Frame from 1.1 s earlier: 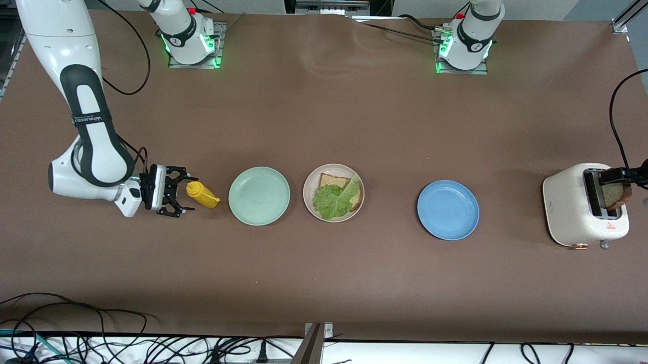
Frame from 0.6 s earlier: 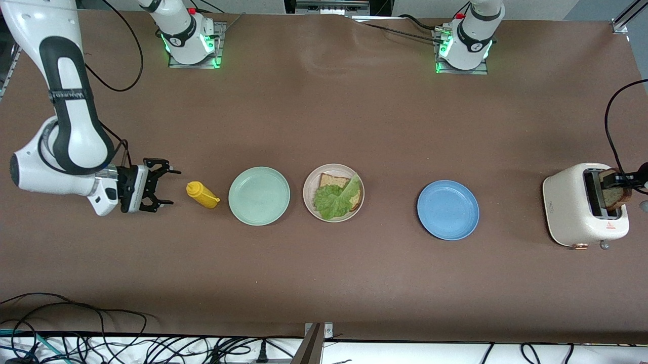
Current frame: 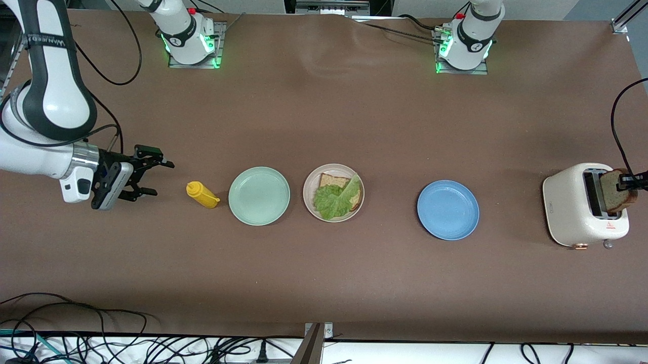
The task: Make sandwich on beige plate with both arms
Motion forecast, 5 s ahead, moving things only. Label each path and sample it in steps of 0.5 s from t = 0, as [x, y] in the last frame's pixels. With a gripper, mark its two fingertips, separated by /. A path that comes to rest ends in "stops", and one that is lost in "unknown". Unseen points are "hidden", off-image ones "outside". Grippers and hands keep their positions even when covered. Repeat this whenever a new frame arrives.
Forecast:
toasted bread slice: [618, 190] [616, 181] [554, 174] [447, 161] [363, 181] [350, 183] [337, 186] stops
robot's left gripper: [618, 188]/[623, 188] [623, 174]/[627, 175] [564, 168]/[567, 169] [457, 156]/[460, 156] [371, 176]/[373, 176] [345, 186]/[346, 186] [342, 184]/[344, 185] [346, 186]/[358, 193] [376, 180]/[394, 193] [429, 158]/[457, 170] [479, 138]/[517, 148]
robot's right gripper: [156, 192]/[172, 166] [145, 182]/[168, 165] [130, 165]/[159, 159] [118, 135]/[152, 137] [71, 130]/[105, 138] [75, 128]/[109, 136] [76, 126]/[111, 134] [75, 126]/[110, 133] [78, 128]/[114, 135] [84, 134]/[120, 140] [91, 135]/[127, 140]

